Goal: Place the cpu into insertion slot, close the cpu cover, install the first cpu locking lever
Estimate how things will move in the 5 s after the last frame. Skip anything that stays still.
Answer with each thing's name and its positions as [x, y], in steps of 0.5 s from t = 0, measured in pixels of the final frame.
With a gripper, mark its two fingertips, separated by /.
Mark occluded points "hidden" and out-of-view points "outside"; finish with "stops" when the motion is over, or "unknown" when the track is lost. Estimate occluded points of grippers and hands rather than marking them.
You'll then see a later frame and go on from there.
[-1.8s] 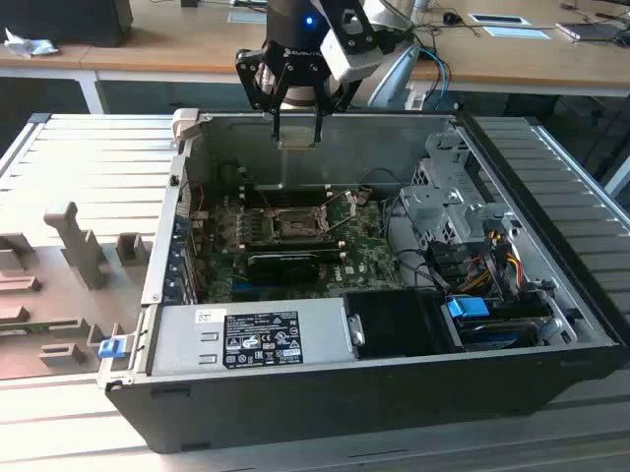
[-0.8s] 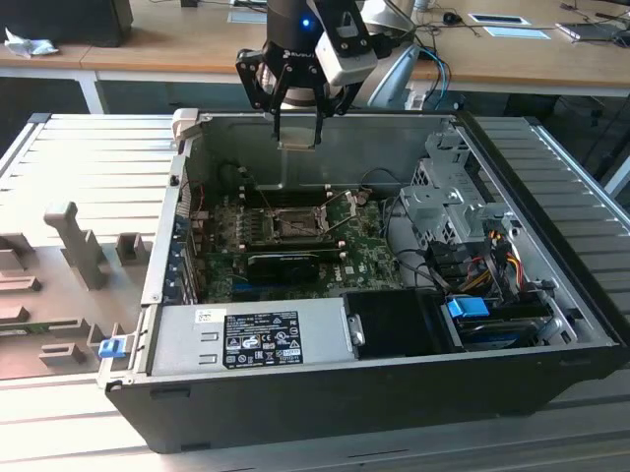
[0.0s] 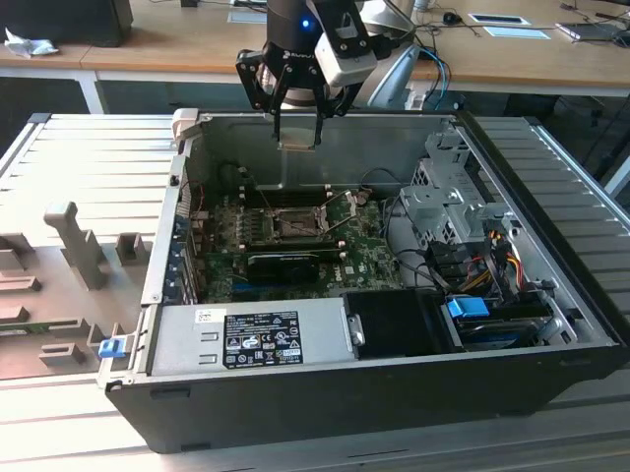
square silver CPU chip: [297, 139] [297, 139] [297, 139] [297, 141] [298, 141] [298, 141] [298, 144] [299, 146] [298, 149] stops
gripper: [315, 155]/[281, 154] [315, 156]/[281, 154] [315, 156]/[281, 154] [316, 157]/[281, 154] [316, 158]/[282, 154] [316, 159]/[282, 155] [317, 161]/[284, 155] [318, 165]/[286, 156] [318, 169]/[287, 159] [312, 172]/[282, 162] [312, 173]/[282, 162]

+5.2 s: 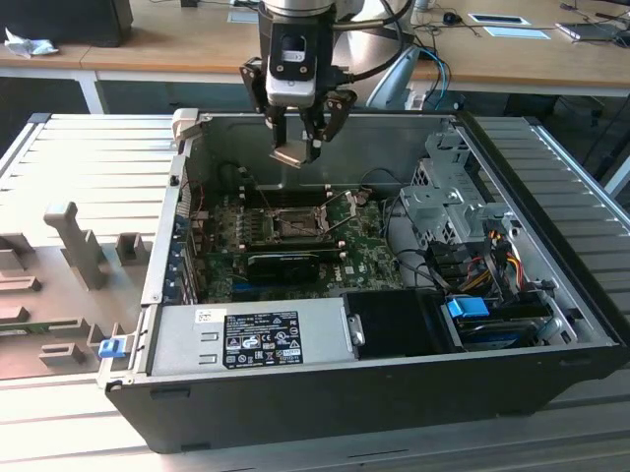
gripper: [312, 174]/[283, 162] [312, 176]/[285, 162] [311, 178]/[285, 163] [310, 182]/[285, 167] [310, 185]/[287, 169] [308, 186]/[287, 169] stops

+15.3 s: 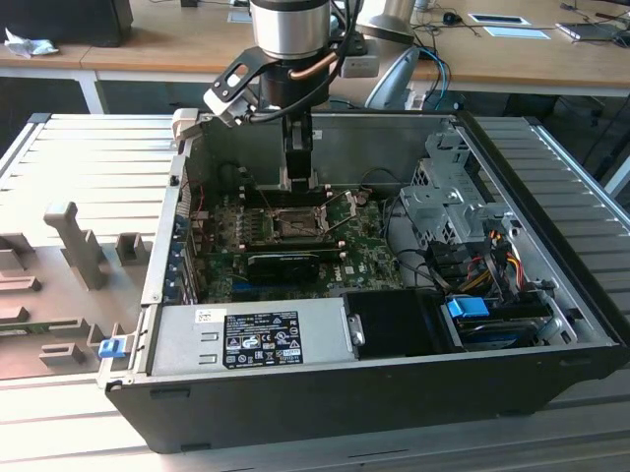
square silver CPU chip: [298, 179] [298, 180] [298, 181] [298, 182] [298, 183] [298, 184] [298, 185] [298, 187] [298, 189] [297, 192] [297, 196]
gripper: [303, 206]/[301, 183] [303, 206]/[301, 184] [303, 207]/[301, 185] [303, 208]/[301, 186] [303, 209]/[301, 187] [303, 210]/[301, 188] [303, 211]/[301, 189] [303, 212]/[301, 190] [303, 214]/[301, 191] [302, 217]/[300, 195] [302, 221]/[300, 199]

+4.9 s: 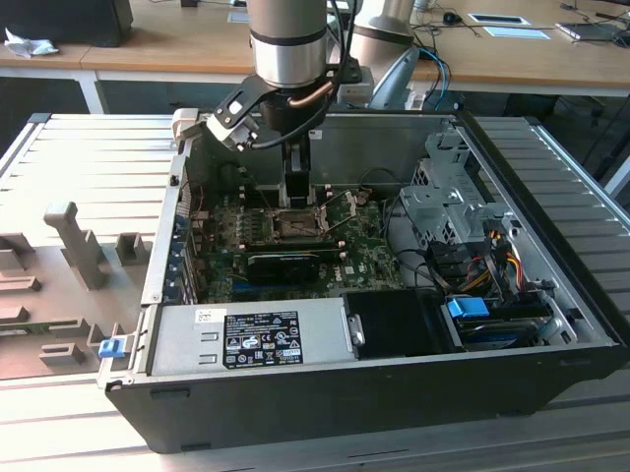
square silver CPU chip: [297, 195] [297, 199] [296, 203] [297, 206] [297, 210] [297, 213] [297, 216] stops
gripper: [302, 220]/[300, 198] [302, 225]/[300, 202] [302, 230]/[300, 208] [306, 231]/[302, 209] [307, 232]/[304, 211] [306, 237]/[302, 215] [304, 242]/[301, 221] [303, 244]/[300, 223] stops

